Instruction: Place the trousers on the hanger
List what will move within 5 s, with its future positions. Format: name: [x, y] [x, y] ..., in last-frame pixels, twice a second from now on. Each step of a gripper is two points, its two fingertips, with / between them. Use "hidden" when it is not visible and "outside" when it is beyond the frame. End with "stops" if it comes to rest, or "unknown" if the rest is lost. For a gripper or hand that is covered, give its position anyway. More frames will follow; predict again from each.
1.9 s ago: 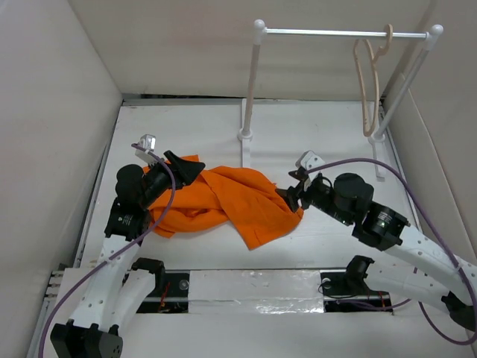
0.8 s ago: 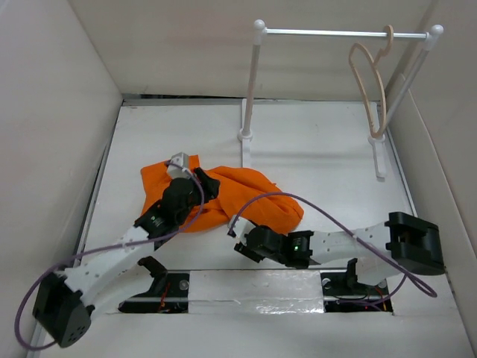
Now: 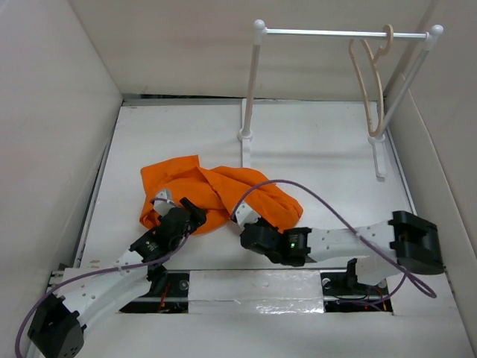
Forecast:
orange trousers: [220, 197] [212, 190] [238, 196] [262, 200] [265, 201] [268, 201] [267, 201] [264, 202] [251, 203] stops
robot's left gripper: [190, 220]/[203, 211] [199, 210]/[201, 209] [182, 183]/[184, 182] [215, 192]/[217, 191] [205, 185]/[223, 182] [153, 190]/[163, 174] [170, 187]/[173, 181] [176, 146]/[177, 144] [170, 129]/[173, 128] [179, 134]/[183, 132] [176, 128]/[178, 127]
robot's right gripper: [254, 224]/[254, 224] [273, 181]/[273, 181] [294, 172]/[294, 172] [352, 174]/[352, 174] [325, 165]/[330, 164] [252, 217]/[254, 214] [251, 215]/[255, 208] [275, 207]/[285, 200] [282, 194]/[299, 188] [325, 179]/[338, 179] [329, 186]/[346, 189]

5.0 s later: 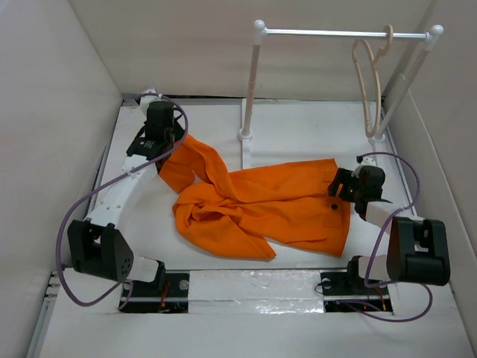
orange trousers: [250, 204] [260, 201] [278, 203] [278, 202] [274, 202] [274, 202] [267, 196] [270, 195] [275, 191] [272, 191] [269, 192]
robot's left gripper: [176, 128]/[178, 127] [166, 123]/[168, 122] [176, 143]/[192, 136] [140, 200]/[149, 180] [144, 195]/[146, 179] [151, 179]/[152, 175] [139, 146]/[140, 144] [97, 77]/[98, 75] [121, 92]/[122, 90] [121, 149]/[121, 148] [141, 145]/[150, 131]
robot's right gripper: [329, 186]/[346, 189] [341, 186]/[341, 186] [372, 183]/[372, 183] [365, 185]/[365, 185] [356, 184]/[356, 184] [358, 182]/[358, 182] [359, 180]/[359, 180] [370, 174]/[370, 174] [375, 169]/[375, 169] [376, 169]/[376, 169] [360, 160]/[375, 166]

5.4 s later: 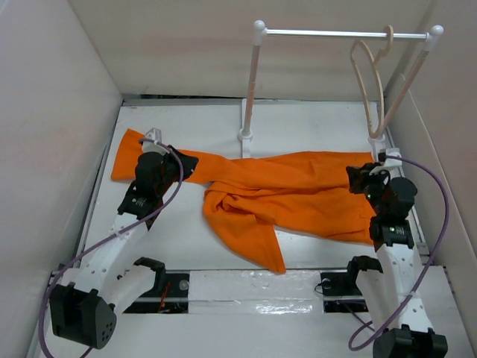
orange trousers: [267, 192] [267, 192] [267, 192] [263, 192] [261, 194] [260, 196] [260, 197] [257, 197] [253, 193] [255, 188] [254, 188]
robot's left gripper: [195, 159]/[197, 158] [195, 166]/[201, 163] [229, 152]/[235, 151] [205, 159]/[214, 156] [197, 172]/[208, 169] [199, 194]/[209, 191] [173, 179]/[181, 174] [155, 166]/[163, 162] [156, 166]/[165, 162] [164, 184]/[174, 178] [171, 180]/[172, 179]
robot's right gripper: [346, 166]/[346, 166] [261, 252]/[267, 236] [257, 257]/[265, 246] [228, 212]/[228, 212] [257, 233]/[257, 233] [244, 252]/[255, 237] [211, 255]/[216, 241] [192, 263]/[192, 262] [162, 189]/[162, 189] [158, 163]/[172, 155] [240, 167]/[240, 167]

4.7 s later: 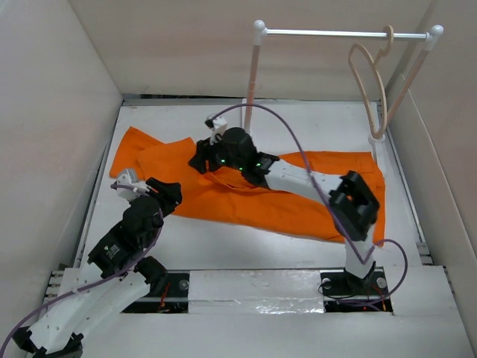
orange trousers: [254, 188] [254, 188] [254, 188] [254, 188] [254, 187] [256, 186] [244, 189] [239, 191] [240, 194] [242, 197] [245, 198]
robot's left gripper: [168, 190]/[178, 184] [151, 167]/[153, 165] [141, 168]/[146, 162] [139, 168]/[147, 159] [142, 158]/[144, 157] [117, 148]/[119, 146] [71, 154]/[72, 151] [76, 175]/[78, 172] [92, 186]/[94, 184] [52, 215]/[54, 214] [92, 195]/[94, 194]
robot's right gripper: [190, 161]/[199, 155] [249, 190]/[249, 190] [264, 200]/[265, 199] [263, 205]/[264, 202] [253, 212]/[255, 209] [286, 191]/[303, 184] [337, 188]/[358, 193] [348, 186]/[367, 196] [349, 174]/[352, 175] [355, 153]/[360, 157] [365, 171]/[381, 179]

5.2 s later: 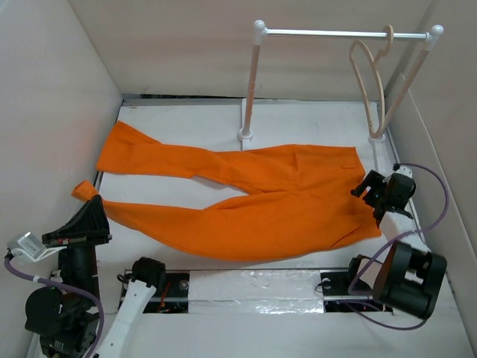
orange trousers: [246, 198] [243, 190] [239, 181] [239, 181] [239, 181] [248, 185] [260, 193] [259, 187] [249, 171] [248, 167] [248, 164]
robot's left gripper: [96, 193]/[98, 192] [104, 190]/[106, 189] [112, 187]/[115, 186] [116, 185]/[118, 185] [115, 185]/[118, 185] [114, 185]/[116, 185] [111, 178]/[113, 177] [121, 154]/[123, 152] [89, 159]/[90, 156] [97, 139]/[99, 137] [109, 138]/[110, 137]
robot's right gripper: [357, 187]/[374, 196] [350, 179]/[350, 179] [350, 146]/[351, 146] [368, 176]/[380, 184] [367, 183]/[373, 189] [379, 182]/[379, 182] [410, 204]/[410, 204] [402, 195]/[402, 195] [400, 174]/[400, 174] [391, 154]/[391, 154] [383, 147]/[383, 147]

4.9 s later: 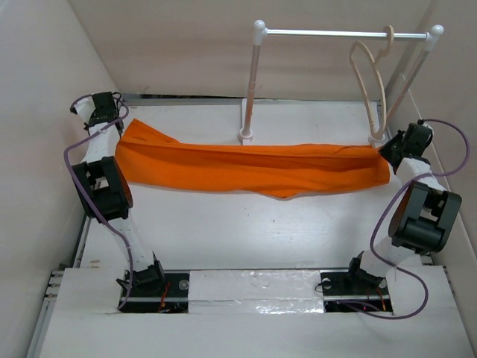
orange trousers: [248, 165] [248, 163] [248, 162] [248, 162] [249, 162] [248, 165] [234, 182] [224, 189] [224, 189] [204, 191] [200, 190]
robot's left gripper: [107, 138]/[108, 136] [110, 133]/[115, 126] [117, 152]/[123, 143] [133, 184]/[142, 169] [141, 179]/[148, 164] [145, 169]/[146, 166] [121, 189]/[122, 187] [125, 166]/[130, 160] [176, 170]/[177, 169] [214, 190]/[216, 189] [229, 213]/[231, 212]
robot's right gripper: [385, 150]/[385, 150] [378, 141]/[381, 144] [366, 133]/[370, 136] [341, 174]/[355, 181] [345, 180]/[356, 188] [349, 186]/[349, 186] [350, 196]/[352, 196] [349, 204]/[366, 217] [354, 200]/[354, 200] [298, 180]/[298, 180] [312, 138]/[312, 138]

